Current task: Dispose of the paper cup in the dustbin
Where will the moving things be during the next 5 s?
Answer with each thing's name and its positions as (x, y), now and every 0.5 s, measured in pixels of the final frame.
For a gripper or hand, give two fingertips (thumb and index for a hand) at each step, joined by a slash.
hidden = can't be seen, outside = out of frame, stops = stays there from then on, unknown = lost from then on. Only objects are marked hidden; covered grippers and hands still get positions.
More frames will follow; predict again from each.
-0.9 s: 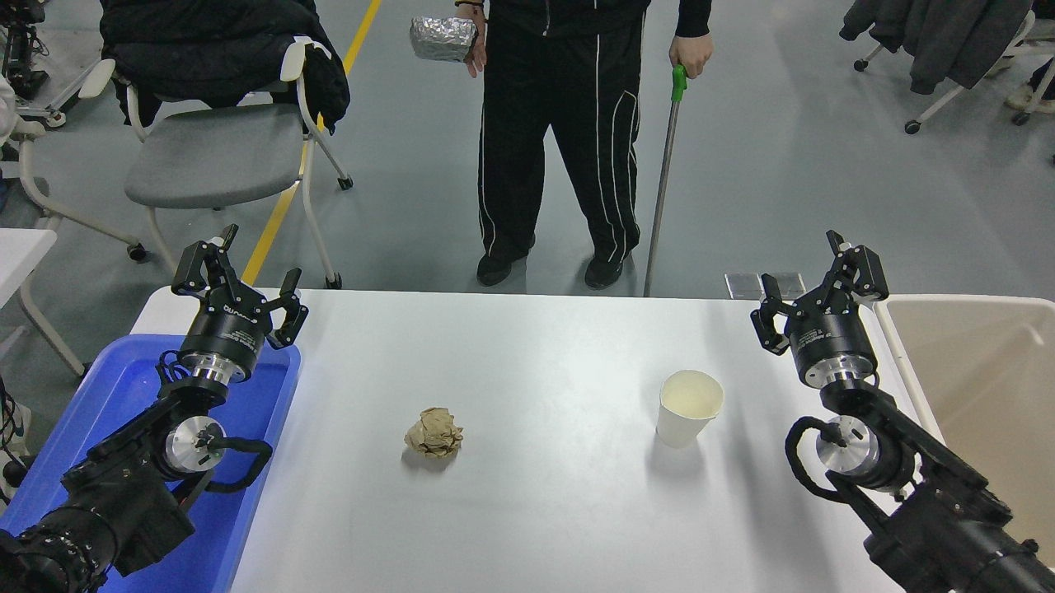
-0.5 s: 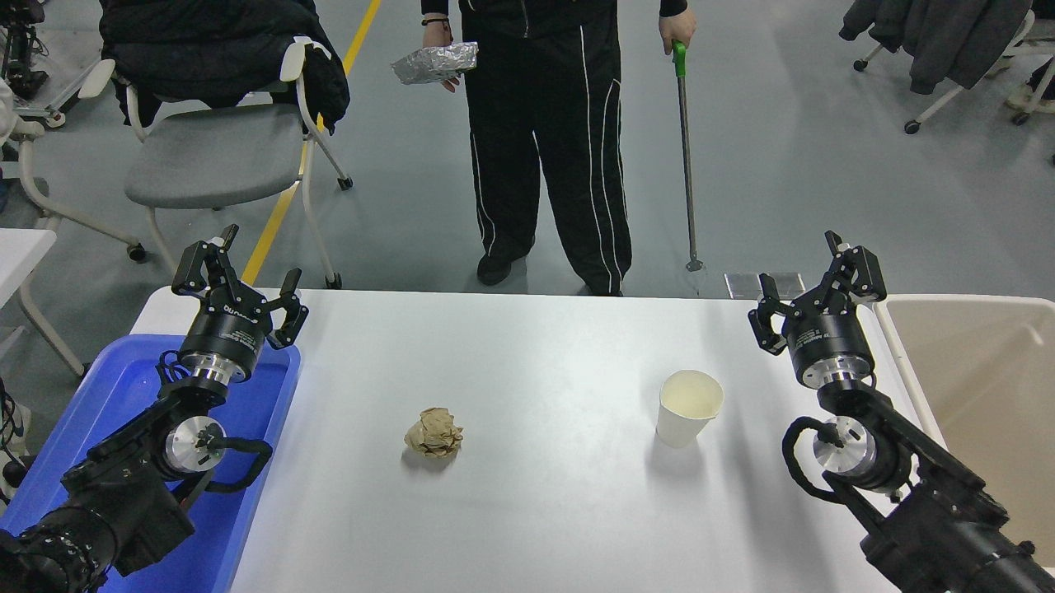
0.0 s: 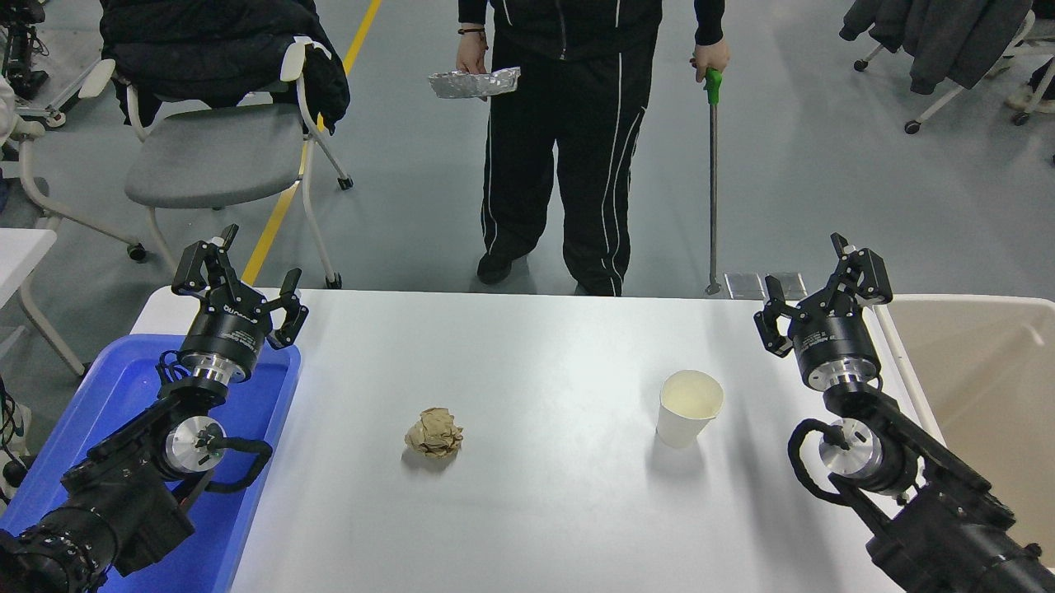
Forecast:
white paper cup: (687, 407) (687, 407) (687, 407) (687, 407) (687, 407) (687, 407) (687, 407) (687, 407) (691, 407) (697, 400) (696, 331)
aluminium foil tray: (475, 82) (513, 132) (537, 149) (544, 152) (539, 156) (509, 146) (488, 138) (496, 139) (501, 136) (528, 143) (576, 155)
grabber stick with green handle: (712, 175) (705, 183) (679, 188) (665, 187) (666, 189) (657, 200) (631, 208) (635, 211) (637, 211) (648, 201) (711, 183)
left hand: (476, 72)/(470, 81) (505, 112)/(492, 116) (519, 129)/(501, 131) (518, 133)/(501, 135) (518, 135)/(502, 137) (500, 120)/(485, 123) (488, 110)/(473, 112) (490, 111)/(475, 113) (487, 111)/(473, 112) (502, 121)/(485, 123) (539, 141)/(525, 146)
right hand: (697, 76)/(712, 72) (690, 82)/(704, 75) (676, 77)/(687, 76) (670, 72)/(678, 76) (673, 74)/(681, 78) (669, 100)/(680, 106) (658, 111)/(669, 123) (663, 111)/(673, 123) (657, 113)/(666, 127) (663, 95)/(671, 108) (692, 61)/(701, 68)
robot's right gripper: (840, 232)/(778, 270) (868, 230)/(805, 269) (904, 233)/(838, 274) (876, 230)/(839, 281) (768, 237)/(794, 277) (707, 332)/(754, 324) (673, 392)/(719, 371) (687, 395)/(730, 377) (697, 401)/(715, 393) (710, 401)/(710, 401) (703, 342)/(703, 342)

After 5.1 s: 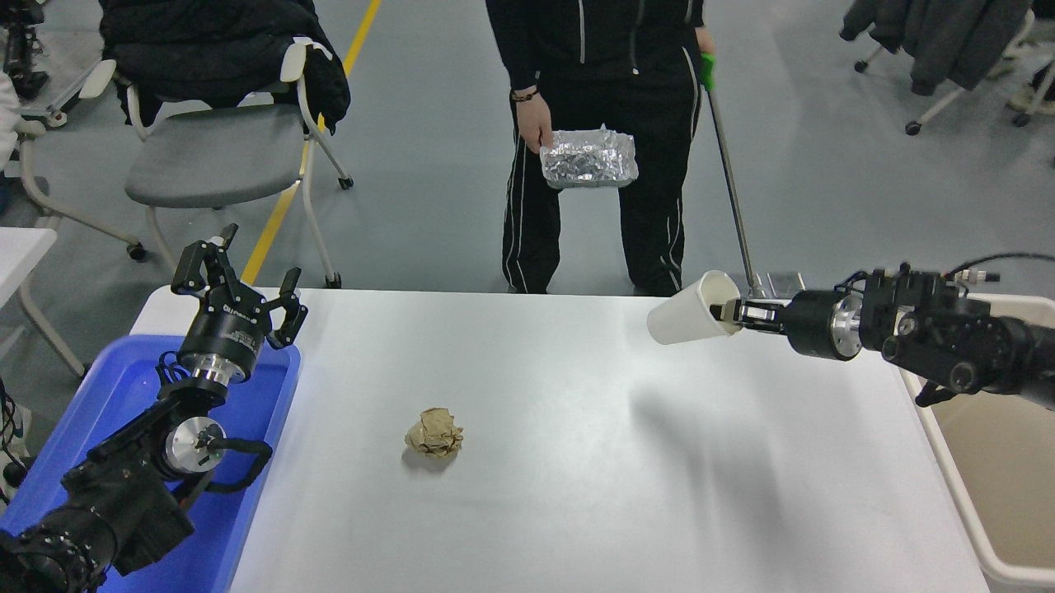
white paper cup: (696, 310) (808, 209) (966, 209) hidden (1020, 412) (1020, 409) hidden hidden hidden hidden hidden
aluminium foil tray: (588, 158) (666, 184) (788, 213) (918, 172) (991, 136) (1010, 138) (1010, 142) (1011, 138) (1014, 133) (1017, 141) (1024, 147)
grabber stick with green handle: (730, 178) (896, 206) hidden hidden hidden hidden hidden hidden hidden hidden hidden
left hand: (549, 147)/(536, 152) (661, 159)/(672, 159) (774, 176)/(773, 174) (909, 130)/(902, 124) (996, 91)/(997, 82) (1017, 95)/(1019, 85) (1022, 102)/(1023, 92) (1026, 101)/(1028, 90) (1034, 96)/(1035, 82) outside outside
right hand: (701, 53)/(710, 58) (875, 111)/(891, 119) outside outside outside outside outside outside outside outside outside
robot's right gripper: (708, 308)/(708, 308) (798, 203)/(798, 203) (989, 197)/(989, 197) outside outside (1025, 411)/(1046, 443) (1036, 367)/outside outside outside outside/(974, 106) (933, 184)/(869, 233)

